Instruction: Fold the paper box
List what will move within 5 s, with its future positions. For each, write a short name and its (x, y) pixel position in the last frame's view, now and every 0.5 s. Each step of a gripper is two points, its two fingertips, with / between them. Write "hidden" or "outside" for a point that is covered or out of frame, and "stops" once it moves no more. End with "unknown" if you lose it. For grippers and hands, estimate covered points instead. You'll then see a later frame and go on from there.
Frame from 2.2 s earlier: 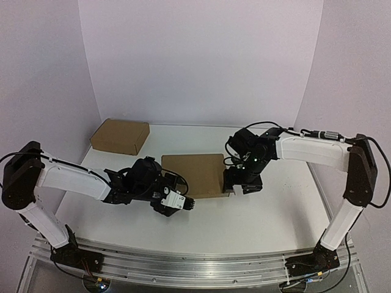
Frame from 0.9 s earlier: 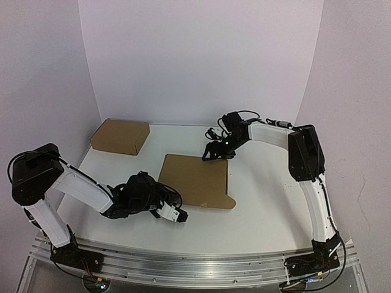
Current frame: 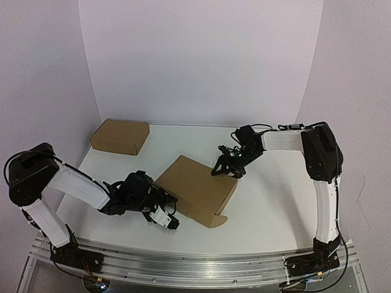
brown cardboard box: (194, 190) (191, 198) (194, 194) (193, 191) (191, 184) (185, 179) (173, 190) (170, 191) (170, 190) (172, 189) (174, 186)
robot's left gripper: (176, 200)/(168, 214) (175, 200)/(164, 220) (187, 194)/(179, 212) (185, 190)/(179, 205) (180, 179)/(174, 196) (175, 166)/(169, 184) (170, 174)/(162, 187) (170, 176)/(164, 188) (170, 175)/(165, 187) (172, 168)/(165, 184) (138, 121)/(140, 138)
robot's right gripper: (213, 176)/(223, 180) (208, 183)/(218, 188) (212, 181)/(220, 185) (211, 178)/(221, 184) (218, 176)/(235, 180) (236, 185)/(246, 164) (216, 197)/(222, 174) (205, 203)/(216, 181) (200, 203)/(210, 184) (201, 199)/(207, 186) (202, 198)/(210, 186)

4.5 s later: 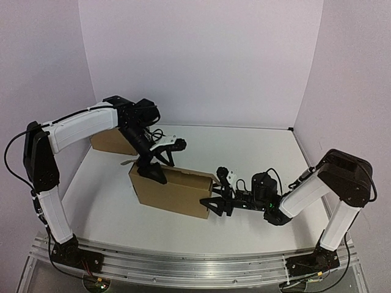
brown cardboard box: (172, 189) (174, 186) (175, 184) (175, 183) (175, 182) (177, 172) (178, 169) (178, 168) (179, 164) (182, 159) (183, 163)
robot's left gripper: (172, 166)/(165, 182) (136, 121)/(138, 137) (133, 145)/(132, 154) (130, 146)/(128, 157) (133, 150)/(134, 155) (140, 141)/(141, 141) (145, 138)/(146, 139) (146, 137)/(146, 137) (146, 131)/(146, 132) (145, 132)/(146, 132) (148, 140)/(148, 140)
robot's right gripper: (201, 199)/(208, 186) (202, 198)/(210, 186) (203, 198)/(211, 186) (203, 198)/(211, 185) (203, 197)/(211, 184) (201, 190)/(211, 178) (200, 188)/(212, 178) (200, 187)/(211, 177) (200, 181)/(213, 172) (205, 179)/(218, 166) (206, 183)/(218, 171)

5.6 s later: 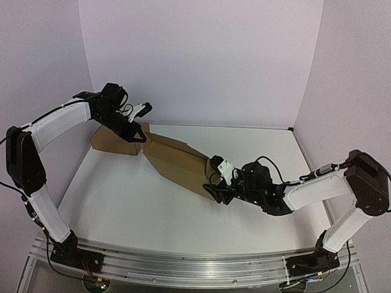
brown cardboard box: (181, 167) (181, 167) (181, 169) (183, 170) (185, 171) (186, 171) (188, 176) (188, 184) (187, 189) stops
robot's left gripper: (145, 141)/(145, 141) (145, 142)/(145, 143) (146, 145)/(146, 145) (150, 144)/(150, 144) (153, 144)/(153, 144) (155, 142)/(155, 142) (161, 145)/(161, 145) (165, 147)/(165, 147) (171, 149)/(170, 149) (176, 149)/(176, 150) (176, 149)/(176, 150)
robot's right gripper: (205, 185)/(217, 173) (204, 186)/(216, 174) (203, 188)/(215, 177) (204, 187)/(216, 178) (205, 186)/(218, 178) (205, 185)/(217, 179) (212, 192)/(226, 180) (225, 204)/(235, 181) (207, 185)/(203, 156) (200, 209)/(188, 189) (196, 211)/(188, 202)

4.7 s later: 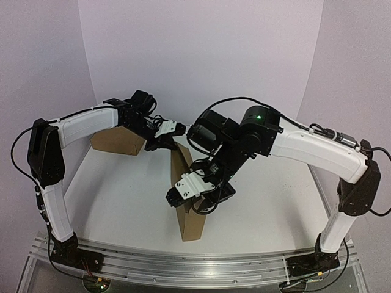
brown cardboard box: (188, 191) (188, 191) (188, 191) (189, 191) (188, 191) (188, 191) (185, 191) (182, 191) (178, 190) stops
robot's left gripper: (176, 149)/(176, 150) (177, 150)/(177, 150) (177, 150)/(177, 150) (177, 150)/(177, 150) (177, 150)/(177, 150) (177, 150)/(177, 150) (178, 150)/(178, 150) (176, 147)/(176, 152) (170, 143)/(168, 157) (161, 146)/(156, 163) (156, 144)/(150, 164)
robot's right gripper: (198, 212)/(187, 196) (195, 208)/(191, 202) (193, 209)/(192, 207) (194, 206)/(194, 206) (196, 200)/(196, 200) (198, 200)/(197, 200) (186, 205)/(186, 204) (177, 205)/(176, 204) (180, 201)/(180, 200) stops

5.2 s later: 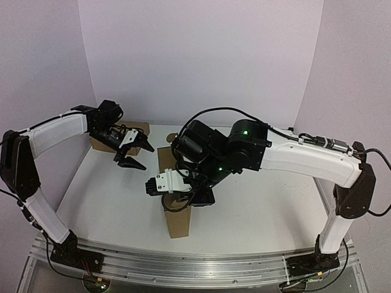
robot's left gripper: (154, 151)/(146, 169) (168, 181)/(156, 203) (171, 183)/(162, 198) (172, 183)/(163, 198) (173, 183)/(164, 198) (174, 183)/(165, 197) (175, 182)/(167, 196) (174, 182)/(164, 198) (149, 137)/(148, 149) (157, 133)/(160, 144) (161, 140)/(161, 145)
robot's right gripper: (178, 199)/(178, 199) (176, 202)/(176, 201) (174, 203)/(174, 203) (172, 200)/(172, 200) (173, 201)/(173, 201) (173, 204)/(173, 204) (177, 207)/(177, 207) (181, 209)/(181, 208) stops

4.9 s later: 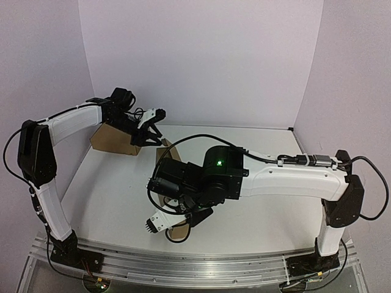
brown cardboard box: (173, 190) (173, 190) (174, 190) (176, 189) (176, 189) (174, 186) (171, 181) (171, 182) (176, 189) (180, 195) (180, 197)
robot's left gripper: (161, 136)/(161, 144) (161, 143)/(161, 144) (163, 139)/(163, 144) (165, 134)/(165, 143) (169, 143)/(169, 143) (166, 137)/(166, 137) (164, 134)/(164, 134) (148, 143)/(148, 143) (149, 152)/(149, 152) (153, 157)/(153, 157) (153, 159)/(153, 159)
robot's right gripper: (181, 208)/(181, 208) (182, 208)/(181, 208) (182, 208)/(181, 207) (182, 208)/(182, 207) (182, 207)/(182, 207) (183, 207)/(182, 206) (185, 205)/(184, 205) (184, 206)/(183, 205) (182, 217)/(175, 203) (147, 186)/(151, 166) (158, 162)/(173, 156)

